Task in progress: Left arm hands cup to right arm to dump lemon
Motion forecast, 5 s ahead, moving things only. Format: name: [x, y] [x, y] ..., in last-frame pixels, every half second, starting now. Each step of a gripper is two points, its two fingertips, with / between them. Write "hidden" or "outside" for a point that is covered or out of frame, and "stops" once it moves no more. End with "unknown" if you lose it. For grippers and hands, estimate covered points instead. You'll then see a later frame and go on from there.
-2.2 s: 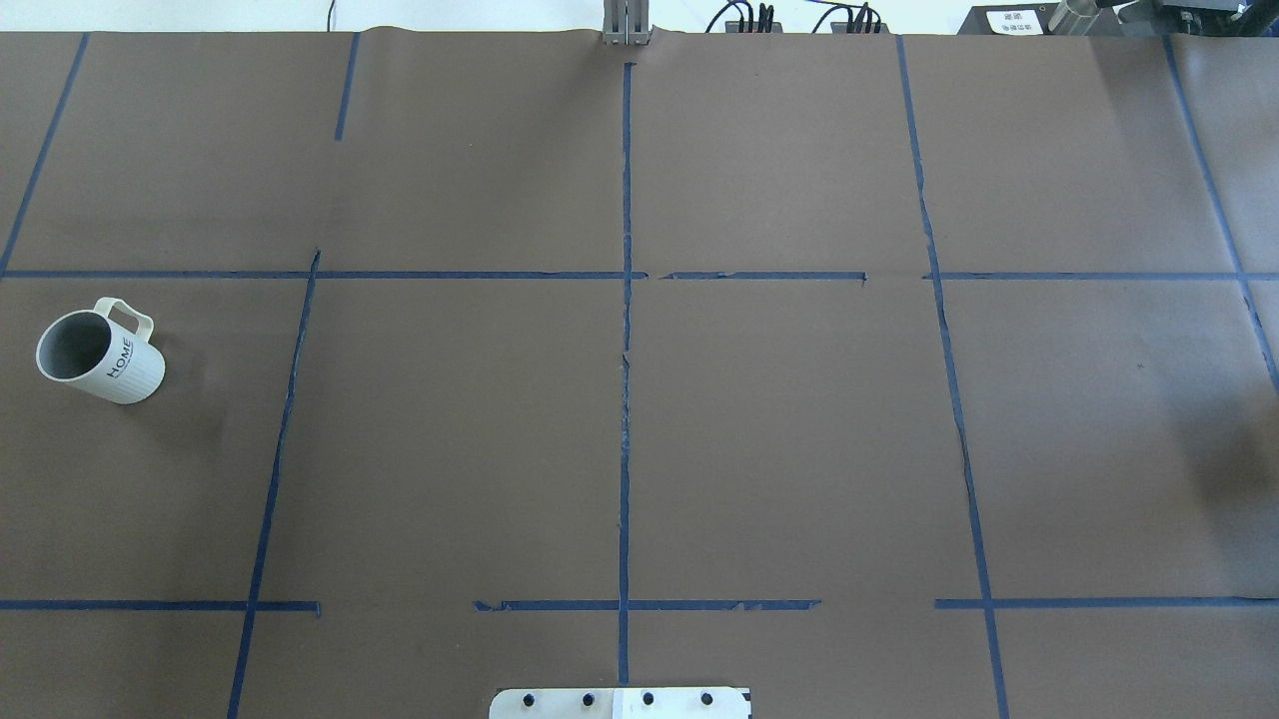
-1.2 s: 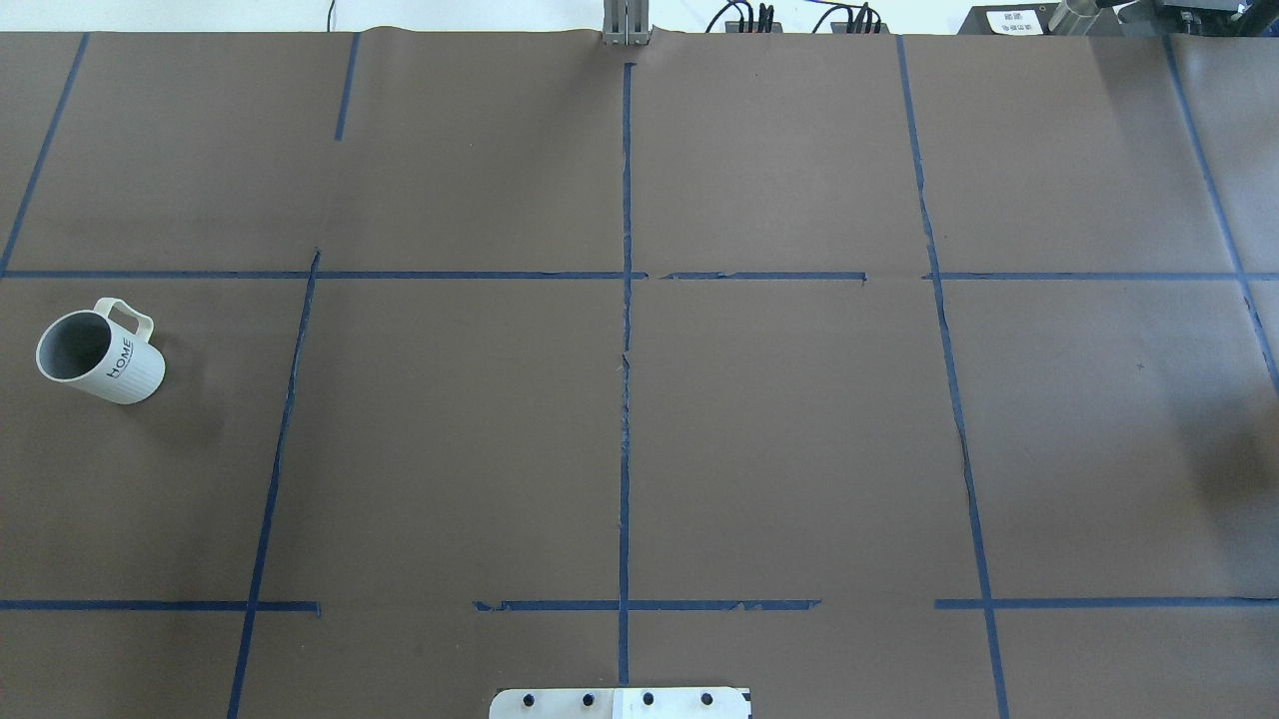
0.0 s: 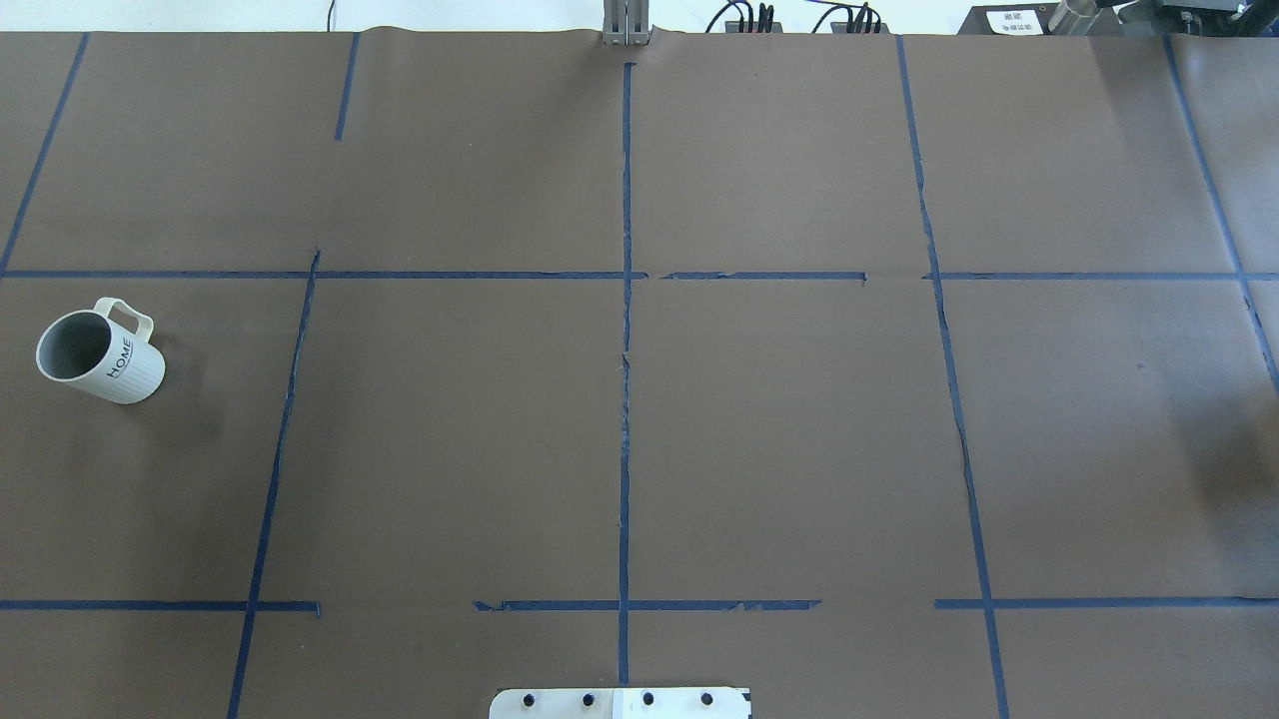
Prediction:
white mug: [102, 354] [102, 354] [102, 354] [102, 354] [104, 350] [108, 316] [129, 265] [180, 215] [289, 199] [384, 211] [437, 229]
robot's left gripper: outside outside/[8, 319] outside/[45, 347] outside/[65, 345] [42, 341]/[54, 341] [48, 318]/[51, 318] [71, 248]/[74, 248] [156, 193]/[158, 192] [271, 204]/[274, 202] [358, 225]/[360, 223] [403, 243]/[405, 241]
robot's right gripper: outside outside outside outside outside outside outside [1252, 239]/outside [1087, 213]/[1123, 165] [872, 205]/[919, 154] [726, 256]/[772, 191]

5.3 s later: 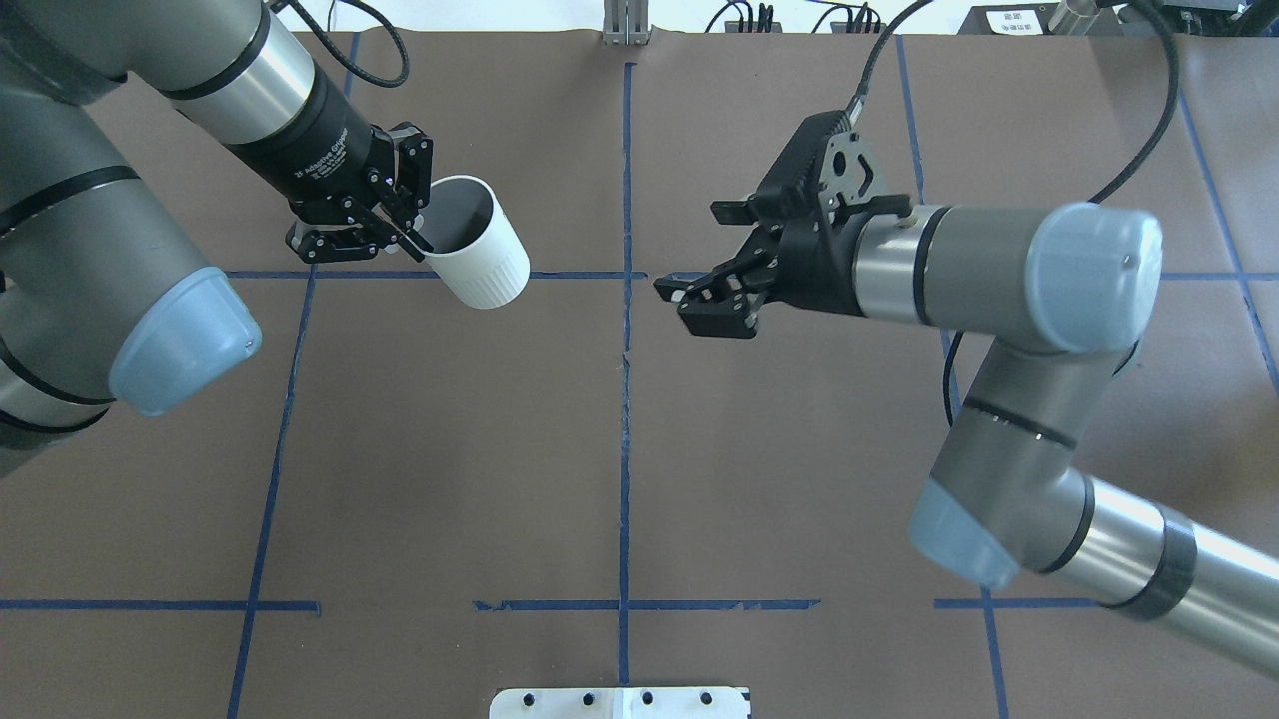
white mug: [474, 242] [497, 254] [502, 256] [502, 258] [502, 258] [502, 258] [502, 258] [503, 259] [506, 263] [511, 265] [592, 257]
robot's left gripper: [425, 257]/[427, 254] [444, 266]/[446, 263] [448, 268]/[450, 265] [448, 270]/[451, 267] [449, 270]/[451, 267] [450, 271]/[452, 269] [451, 272]/[453, 269] [452, 274]/[455, 271] [451, 275]/[455, 271] [396, 297]/[466, 235] [282, 334]/[376, 286]
robot's right gripper: [622, 312]/[677, 240] [532, 374]/[599, 299] [529, 370]/[596, 300] [507, 341]/[575, 275] [487, 309]/[554, 247] [481, 306]/[548, 245] [480, 307]/[547, 245] [479, 310]/[546, 249] [486, 309]/[545, 255] [493, 312]/[551, 258] [564, 310]/[622, 259]

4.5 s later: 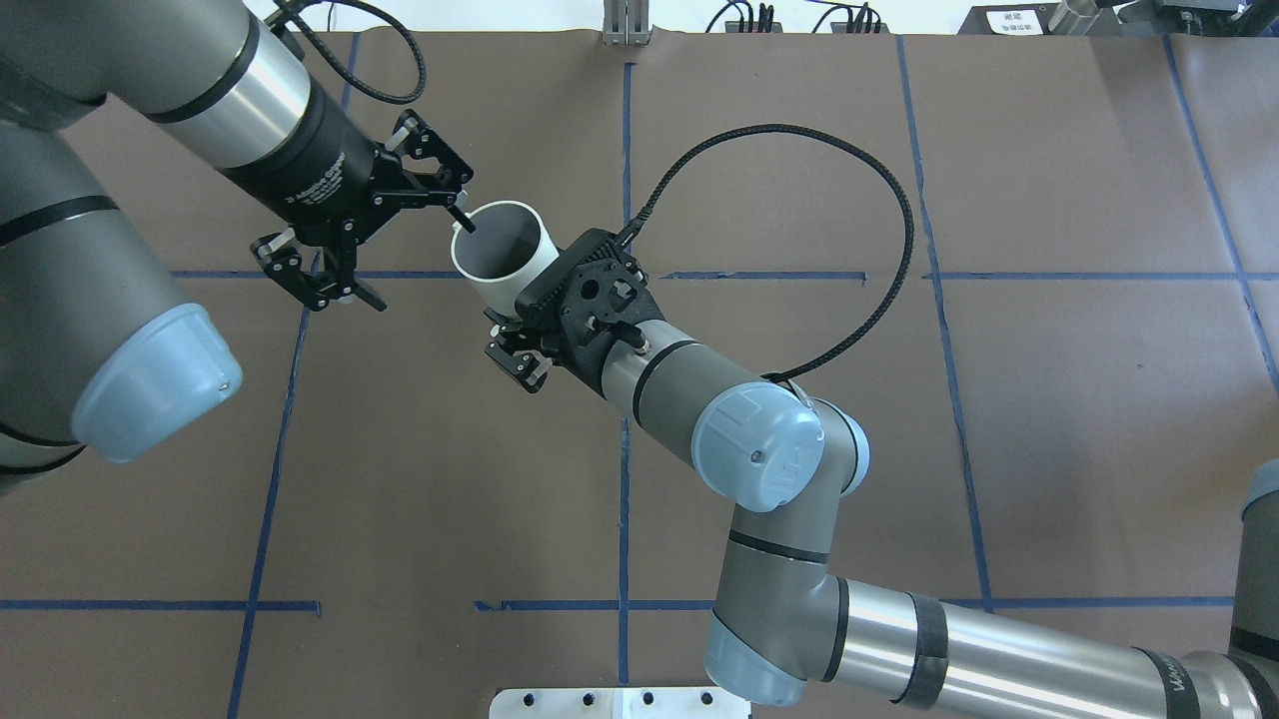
white mug: [512, 266] [597, 257] [772, 199] [1002, 199] [1232, 223] hidden hidden hidden hidden hidden hidden
robot's left gripper: [390, 299]/[462, 235] [276, 335]/[371, 290] [141, 331]/[253, 336] [113, 344]/[222, 359] [136, 340]/[239, 354] [195, 342]/[294, 344] [211, 349]/[309, 351] stops
robot's right gripper: [493, 312]/[552, 258] [571, 309]/[629, 258] [730, 241]/[794, 208] [964, 249]/[1026, 216] [1200, 268]/[1252, 235] outside outside outside outside outside outside

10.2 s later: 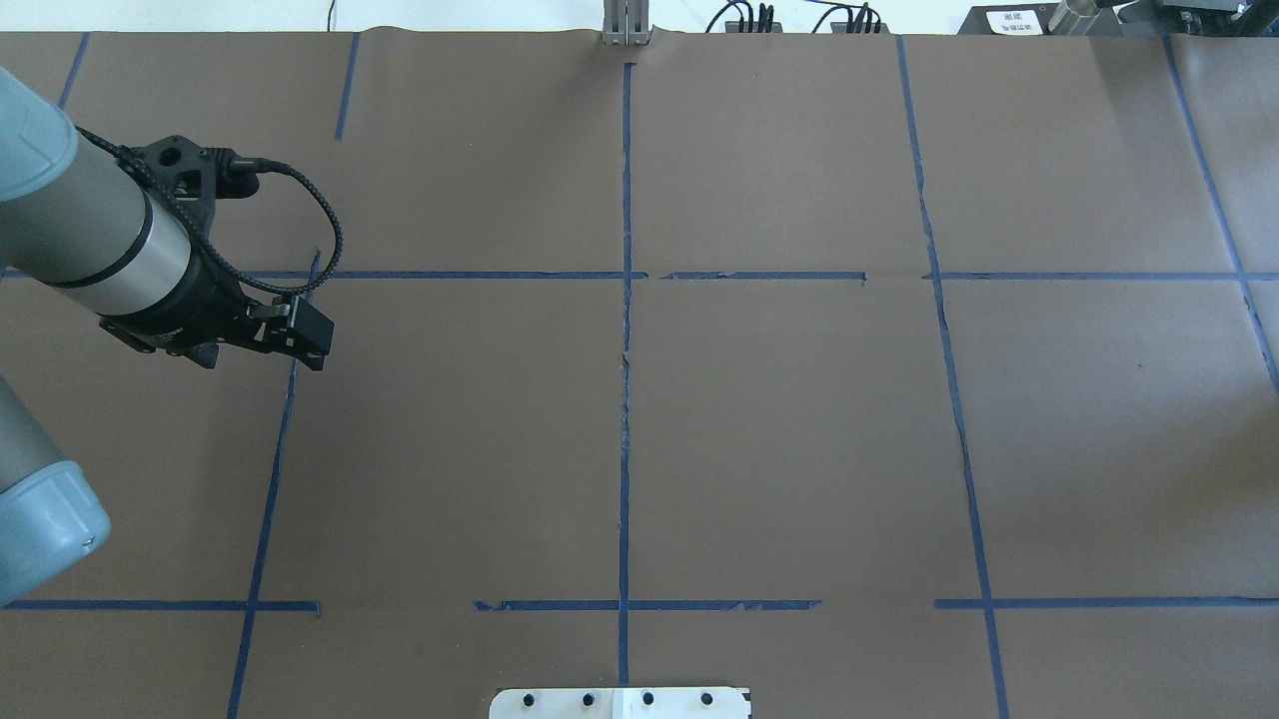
white mug: hidden hidden hidden [1145, 164] [945, 178] [806, 234] [713, 283] [620, 331] [582, 334] [571, 334] [570, 335]
robot's left gripper: [218, 358]/[316, 360] [217, 358]/[315, 360] [225, 361]/[322, 364] [266, 370]/[361, 377] [291, 367]/[387, 373] [334, 356]/[430, 346] [392, 328]/[485, 299] [432, 321]/[521, 276] [459, 319]/[546, 273] [469, 329]/[553, 285] [475, 349]/[559, 306]
robot's right gripper: outside outside outside [1098, 196]/[1140, 175] [899, 205]/[952, 183] [738, 290]/[795, 256] [605, 345]/[669, 309] [577, 372]/[643, 336] [559, 370]/[626, 334] [543, 368]/[610, 332] [543, 368]/[610, 331]

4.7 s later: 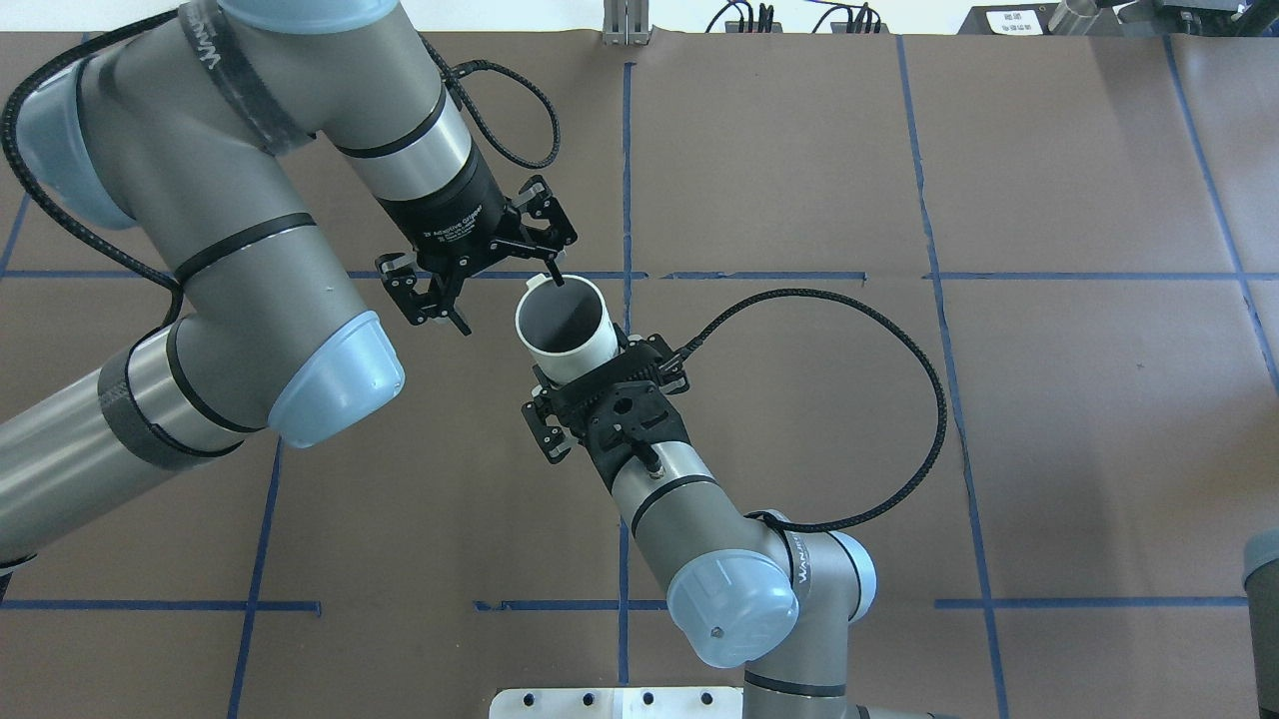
robot's left gripper: [469, 334]/[553, 290] [479, 356]/[562, 314] [494, 356]/[550, 329] [511, 354]/[537, 341] [516, 355]/[541, 343] [517, 354]/[542, 342] [527, 349]/[531, 347] [527, 348]/[530, 346] [527, 348]/[530, 347] [531, 346]/[534, 344] [505, 314]/[508, 312]

